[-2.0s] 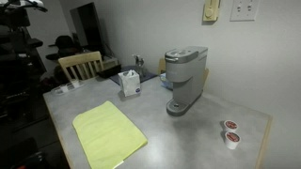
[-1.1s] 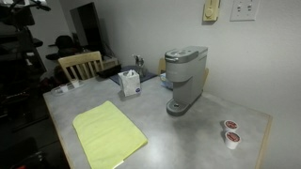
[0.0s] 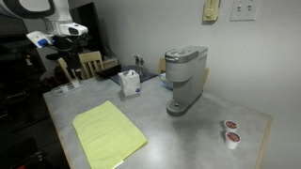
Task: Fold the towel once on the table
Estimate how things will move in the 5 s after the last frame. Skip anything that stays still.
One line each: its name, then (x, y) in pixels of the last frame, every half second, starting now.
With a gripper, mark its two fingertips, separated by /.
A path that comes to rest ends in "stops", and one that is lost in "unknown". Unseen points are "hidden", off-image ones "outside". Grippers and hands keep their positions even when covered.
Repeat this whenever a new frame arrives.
gripper: (79, 75)/(71, 69) (80, 75)/(72, 69) (89, 84)/(82, 77) (97, 94)/(90, 87) (98, 95)/(91, 88) (96, 100)/(89, 93) (98, 103)/(90, 98) (101, 105)/(93, 101) (102, 108)/(95, 105) (103, 109)/(97, 106) (101, 108)/(99, 106)

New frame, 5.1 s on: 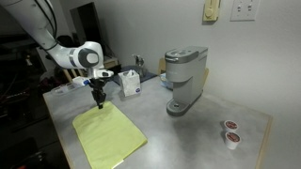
gripper: (101, 108)/(100, 107) (101, 107)/(100, 107) (99, 101)/(99, 101) (98, 100)/(98, 99) (97, 104)/(97, 104) (101, 107)/(100, 107) (104, 107)/(104, 106) (110, 106)/(109, 106) (113, 108)/(113, 108) (115, 110)/(115, 109) (116, 113)/(115, 113)

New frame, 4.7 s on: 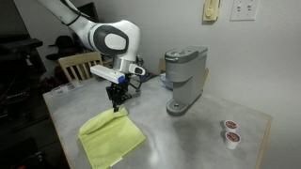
gripper: (116, 111)/(115, 111) (115, 115)/(115, 114) (116, 118)/(116, 118) (121, 122)/(120, 122) (120, 123)/(120, 123) (118, 125)/(118, 125) (120, 128)/(119, 128) (121, 134)/(118, 132) (127, 136)/(113, 128) (129, 124)/(110, 116) (117, 97)/(102, 90)

